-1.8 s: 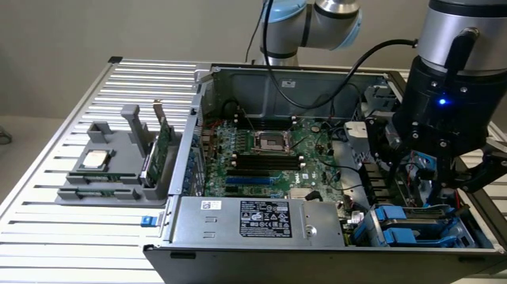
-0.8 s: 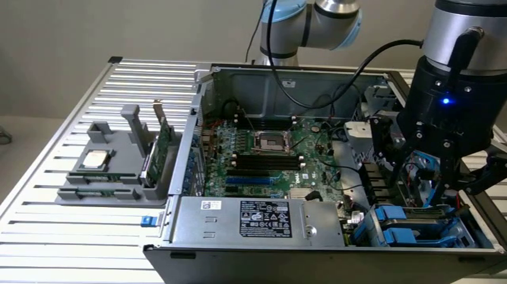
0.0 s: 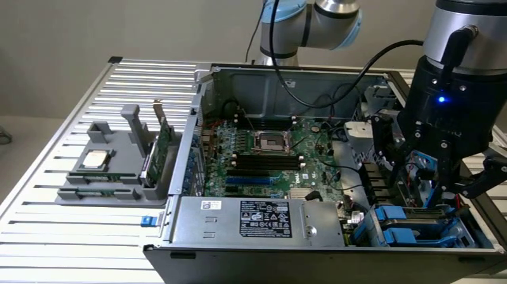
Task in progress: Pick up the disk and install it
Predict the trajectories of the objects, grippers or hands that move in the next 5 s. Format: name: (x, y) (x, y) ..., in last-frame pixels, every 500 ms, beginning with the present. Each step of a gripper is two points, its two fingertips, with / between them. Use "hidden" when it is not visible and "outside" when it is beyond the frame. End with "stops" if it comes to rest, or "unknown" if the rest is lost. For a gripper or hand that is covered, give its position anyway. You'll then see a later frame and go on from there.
gripper: (432, 202)/(396, 183) (430, 204)/(396, 184) (429, 205)/(395, 184) (426, 206)/(395, 184) (424, 207)/(394, 183) (421, 207)/(393, 182) (421, 207)/(393, 182) (421, 207)/(393, 182) (421, 207)/(393, 182) (420, 204)/(393, 179) (424, 200)/(398, 175)

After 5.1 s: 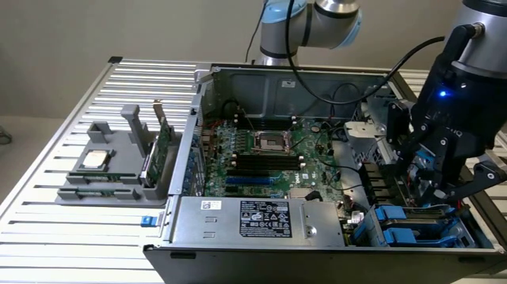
gripper: (426, 199)/(399, 175) (432, 200)/(405, 175) (436, 203)/(409, 178) (439, 207)/(412, 181) (444, 211)/(415, 185) (449, 219)/(420, 193) (454, 227)/(423, 199) (455, 230)/(424, 201) (453, 228)/(423, 199) stops

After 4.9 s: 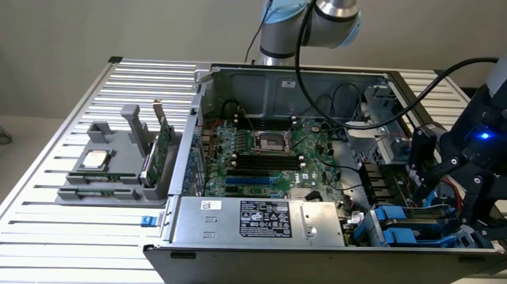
gripper: (451, 228)/(422, 199) (448, 227)/(419, 197) (445, 217)/(419, 187) (453, 211)/(427, 182) (446, 211)/(421, 182) (448, 212)/(422, 183) (451, 217)/(425, 187) (454, 218)/(428, 188) (458, 220)/(431, 189) (463, 223)/(436, 192) (464, 227)/(437, 196)

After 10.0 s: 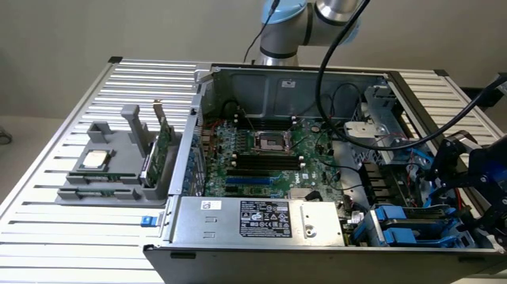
gripper: (464, 224)/(438, 195) (461, 221)/(440, 198) (460, 221)/(440, 197) (460, 220)/(439, 196) (459, 221)/(439, 197) (461, 224)/(441, 200) (461, 226)/(441, 202) (461, 225)/(441, 201) (455, 220)/(444, 206) (454, 219)/(444, 207) (450, 215)/(446, 210)

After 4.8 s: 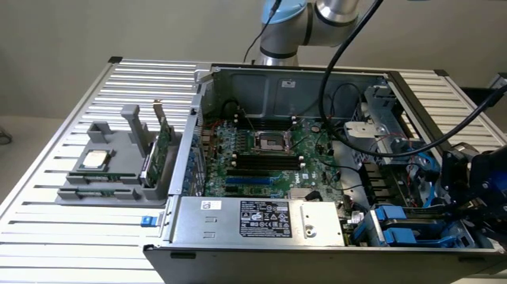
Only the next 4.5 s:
gripper: (451, 216)/(446, 210) (450, 215)/(446, 210) (447, 213)/(443, 208) (444, 210)/(441, 206) (442, 210)/(438, 205) (437, 210)/(433, 205) (432, 210)/(429, 205) (428, 210)/(425, 205) (426, 213)/(423, 208) (423, 216)/(420, 211)

